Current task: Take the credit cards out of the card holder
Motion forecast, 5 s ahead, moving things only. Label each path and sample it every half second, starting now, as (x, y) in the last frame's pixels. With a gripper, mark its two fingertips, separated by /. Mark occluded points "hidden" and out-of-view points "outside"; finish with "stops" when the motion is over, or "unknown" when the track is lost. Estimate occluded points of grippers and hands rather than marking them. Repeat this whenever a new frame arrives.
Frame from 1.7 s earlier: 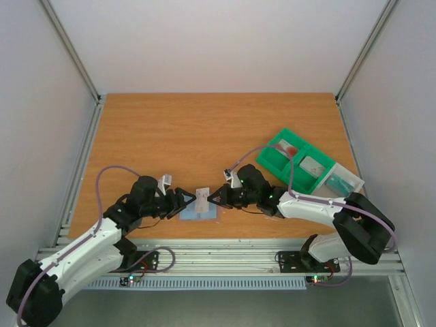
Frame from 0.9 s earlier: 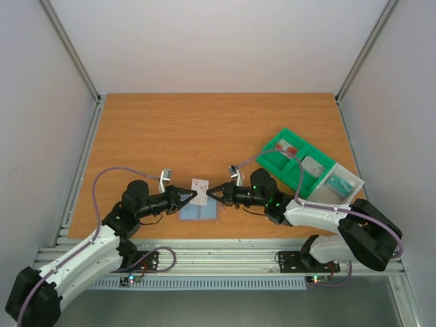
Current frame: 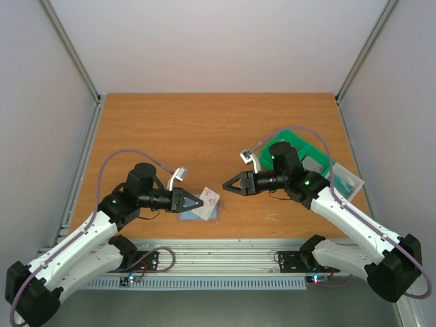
white card with red pattern: (206, 204) (208, 209) (209, 213) (210, 208) (221, 189) (259, 162) (297, 160) (311, 166) stops
robot's left gripper: (202, 204)/(202, 204) (206, 212)/(206, 212) (206, 212)/(206, 212) (202, 210)/(207, 211) (183, 200)/(200, 203) (173, 200)/(193, 202) (174, 203)/(194, 204) (175, 204)/(195, 205) stops
robot's right gripper: (224, 190)/(226, 185) (223, 204)/(224, 200) (222, 209)/(222, 208) (222, 209)/(222, 209) (228, 192)/(228, 192) (267, 160)/(267, 160) (296, 154)/(296, 154) (322, 154)/(322, 154) (315, 157)/(315, 157) (312, 159)/(312, 159) (311, 159)/(311, 159)

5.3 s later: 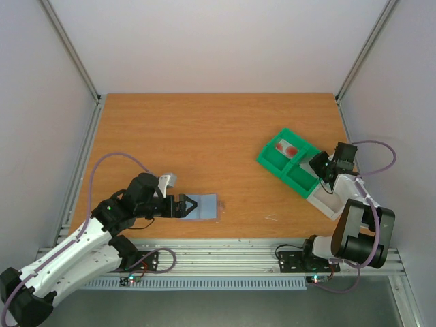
light blue card holder: (199, 207) (199, 207) (199, 207) (199, 207) (199, 207) (199, 207) (199, 207) (204, 206) stops
robot's left gripper: (178, 204)/(196, 205) (178, 204)/(196, 205) (178, 204)/(196, 205) (175, 205)/(195, 205) (176, 209)/(190, 205) (178, 208)/(189, 204) (179, 209)/(191, 205) (188, 209)/(191, 208) (201, 203)/(201, 203) (191, 202)/(200, 198) (164, 190)/(184, 186)
robot's right gripper: (312, 161)/(313, 161) (313, 162)/(315, 163) (316, 160)/(319, 162) (314, 158)/(318, 160) (291, 152)/(297, 155) (250, 177)/(257, 177) (226, 198)/(233, 196) (221, 208)/(227, 206) (224, 210)/(228, 208) (227, 207)/(233, 205) (232, 191)/(249, 183)

